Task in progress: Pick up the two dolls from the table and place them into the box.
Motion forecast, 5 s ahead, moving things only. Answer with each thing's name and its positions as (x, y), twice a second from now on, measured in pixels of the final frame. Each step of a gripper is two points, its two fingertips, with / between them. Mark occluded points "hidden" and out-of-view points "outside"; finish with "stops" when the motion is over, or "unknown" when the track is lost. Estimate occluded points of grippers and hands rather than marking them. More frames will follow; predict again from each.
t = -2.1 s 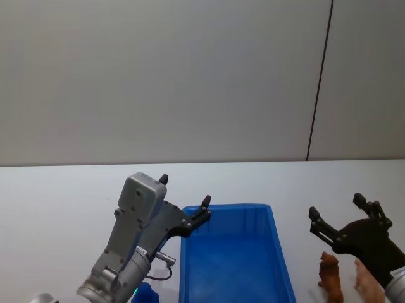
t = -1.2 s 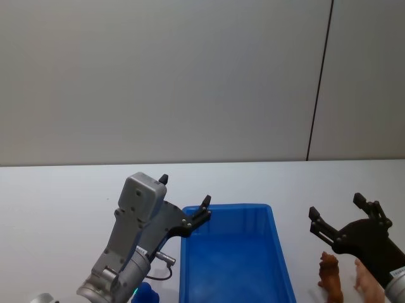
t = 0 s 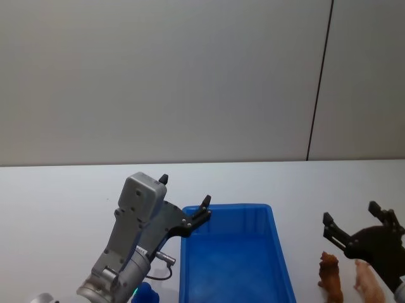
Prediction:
pink toy pig: (370, 283) (370, 283) (370, 283) (370, 283) (370, 283) (370, 275) (353, 246) (305, 248) (242, 273) (216, 292) (216, 292)
right gripper: (326, 213)/(372, 203) (341, 234)/(389, 226) (352, 260)/(399, 252) (355, 279)/(398, 272) (356, 290)/(386, 284) (360, 286)/(382, 282) (344, 259)/(367, 254) (305, 248)/(329, 236) (255, 248)/(281, 229) (244, 247)/(280, 221) (270, 244)/(311, 223)

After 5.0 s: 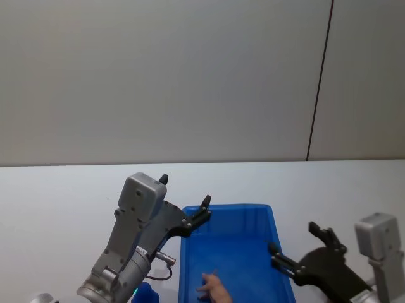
brown toy lion: hidden (330, 279) (330, 279) (330, 279) (330, 275) (323, 253) (288, 229) (261, 229) (243, 242) (226, 255) (220, 261)
left gripper: (166, 175)/(209, 196) (166, 175)/(209, 196) (166, 175)/(209, 196) (166, 175)/(209, 196) (166, 175)/(209, 196) (166, 175)/(209, 196) (166, 175)/(209, 196) (165, 176)/(208, 197) (164, 178)/(207, 198) (163, 179)/(206, 199) (151, 193)/(194, 213)
right gripper: (270, 244)/(311, 223) (302, 256)/(346, 242) (318, 277)/(363, 266) (322, 294)/(356, 287) (325, 296)/(344, 292) (318, 275)/(337, 276) (285, 253)/(304, 252) (275, 245)/(299, 242) (285, 244)/(318, 236) (295, 242)/(336, 231) (303, 242)/(347, 230)

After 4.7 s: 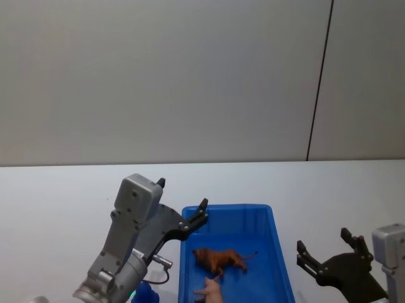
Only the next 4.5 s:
round blue toy: (145, 296) (145, 296) (145, 296) (145, 296) (145, 296) (143, 296) (147, 277) (152, 253) (172, 233) (197, 245)
left gripper: (163, 179)/(206, 199) (144, 203)/(187, 221) (125, 226)/(168, 243) (116, 250)/(157, 265) (120, 266)/(156, 280) (131, 279)/(153, 288) (139, 263)/(156, 270) (146, 239)/(160, 246) (167, 219)/(180, 226) (196, 205)/(216, 220)
right gripper: (299, 242)/(344, 229) (305, 242)/(350, 231) (311, 243)/(356, 232) stops

